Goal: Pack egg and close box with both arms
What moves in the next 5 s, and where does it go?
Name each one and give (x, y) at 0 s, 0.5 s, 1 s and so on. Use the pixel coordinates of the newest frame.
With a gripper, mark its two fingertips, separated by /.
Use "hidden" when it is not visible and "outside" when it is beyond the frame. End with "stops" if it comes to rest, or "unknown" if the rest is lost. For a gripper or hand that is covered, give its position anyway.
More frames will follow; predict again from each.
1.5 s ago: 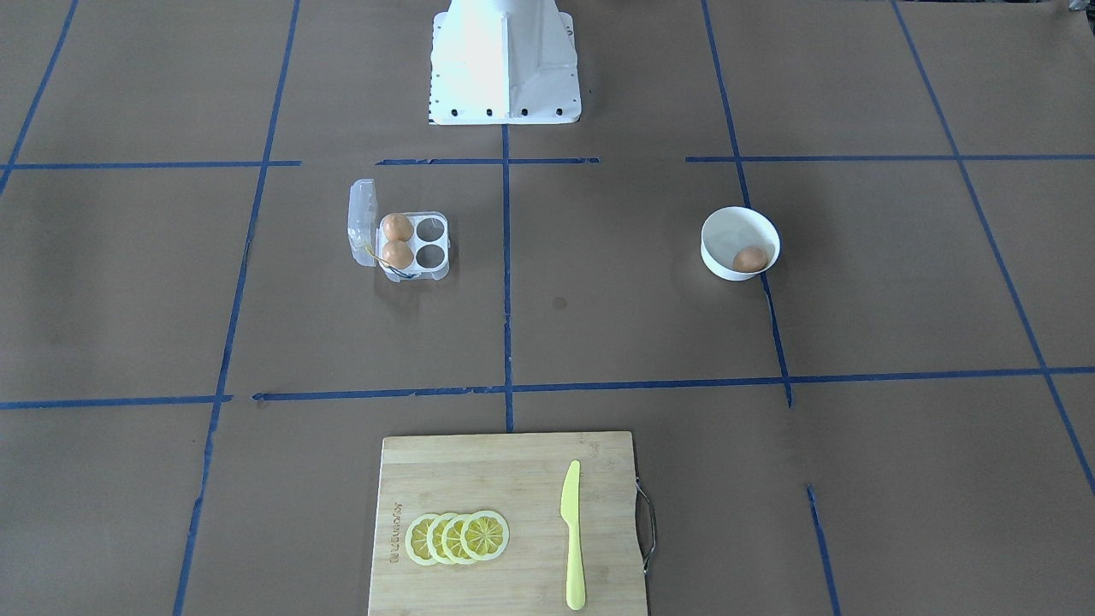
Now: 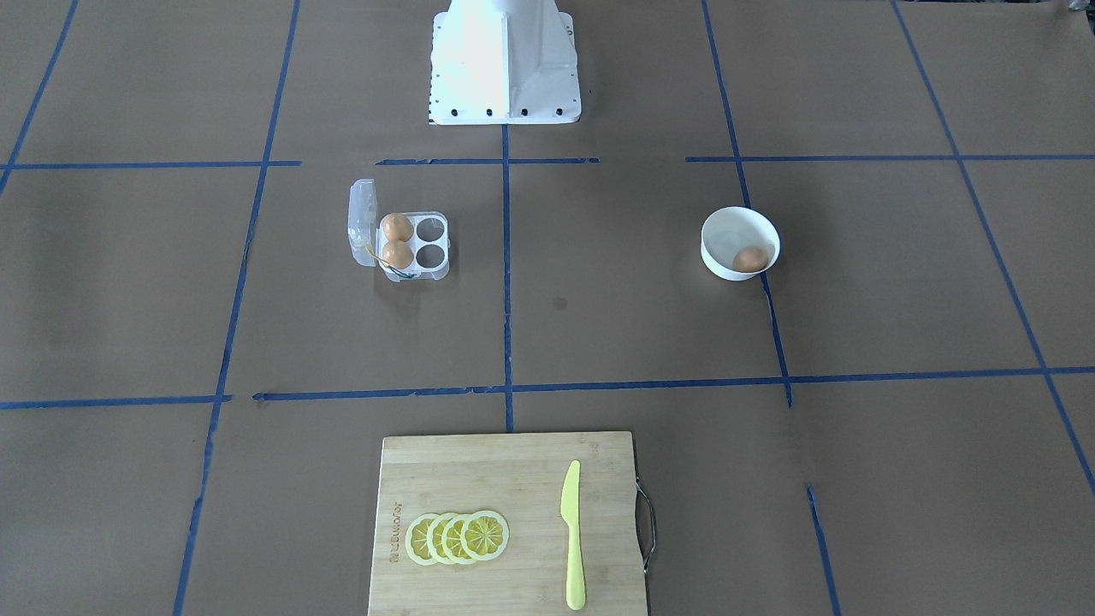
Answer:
robot's left gripper: outside outside outside/(1036, 246) (898, 245)/(829, 231) (832, 246)/(769, 235) (790, 246)/(744, 228) (765, 243)/(725, 225) (764, 248)/(728, 231) (763, 253)/(728, 236) stops

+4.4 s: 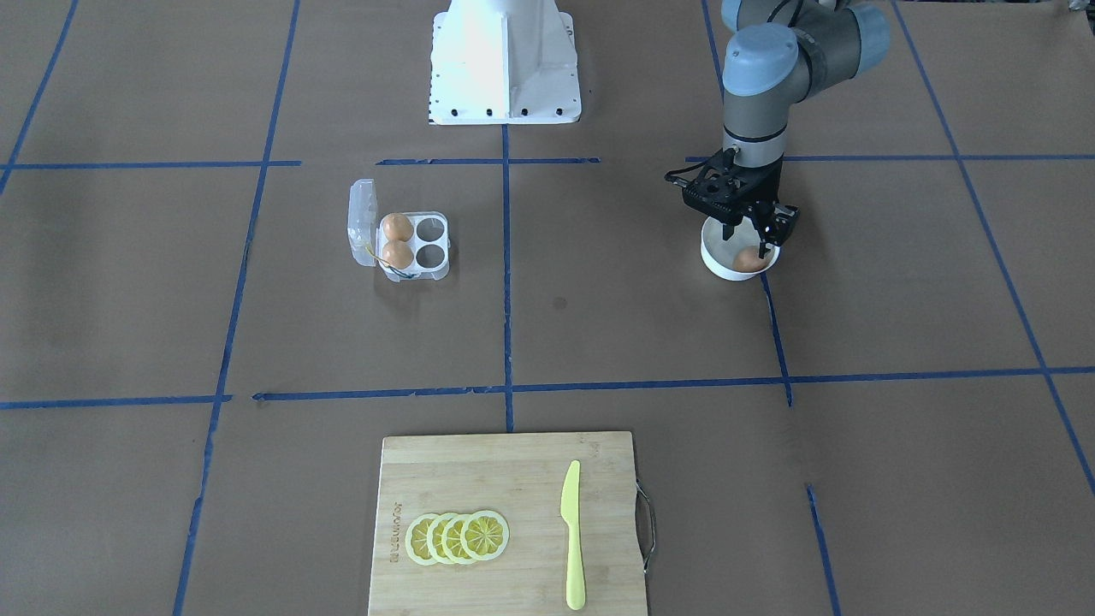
brown egg: (749, 258) (748, 258) (746, 258) (740, 256) (742, 254) (748, 253) (720, 251) (610, 256) (520, 258) (483, 251) (446, 244)
robot's left gripper: (763, 256)/(729, 239) (761, 258)/(729, 242) (761, 259)/(729, 243) (757, 262)/(728, 248) (754, 262)/(730, 250) (767, 264)/(740, 252) (734, 253)/(706, 240) (623, 261)/(595, 249) (531, 263)/(504, 250) (473, 256)/(447, 241) (456, 252)/(430, 236)

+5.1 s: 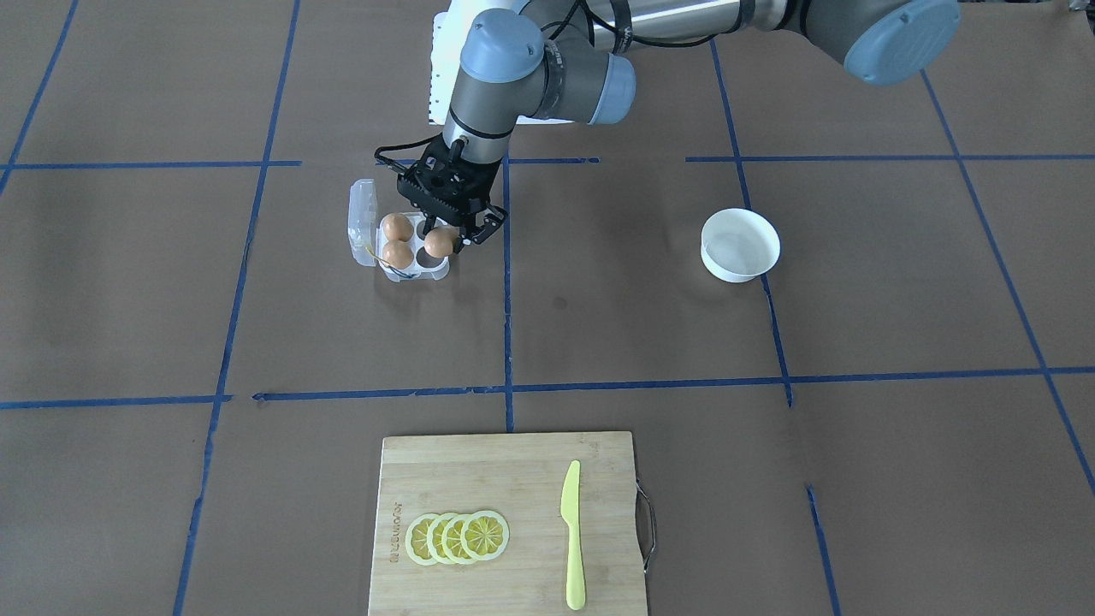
robot's left gripper: (455, 251)/(428, 235) (452, 249)/(426, 234) (436, 240)/(409, 224) (431, 240)/(403, 222) (444, 246)/(393, 212) (512, 278)/(458, 243) (664, 338)/(609, 298) (746, 360)/(688, 320) (752, 360)/(694, 319) (764, 363)/(704, 322) (834, 364)/(772, 322)
robot's right gripper: outside outside outside outside outside outside (99, 229)/(28, 244) (281, 234)/(219, 240) (389, 218)/(331, 224) (448, 206)/(388, 209) (361, 226)/(298, 226)

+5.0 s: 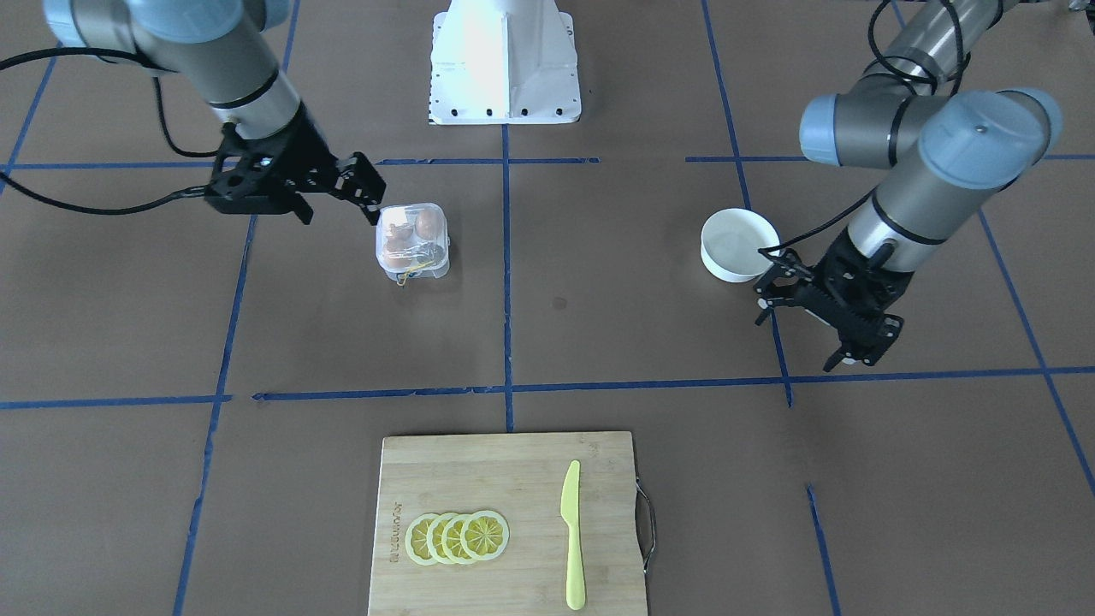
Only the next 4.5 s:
robot's left gripper: (823, 365)/(761, 323) (1005, 332)/(936, 297) outside/(1081, 274) outside outside outside stops
robot's right gripper: (375, 222)/(312, 222) (105, 290)/(31, 296) outside outside outside outside outside outside outside outside

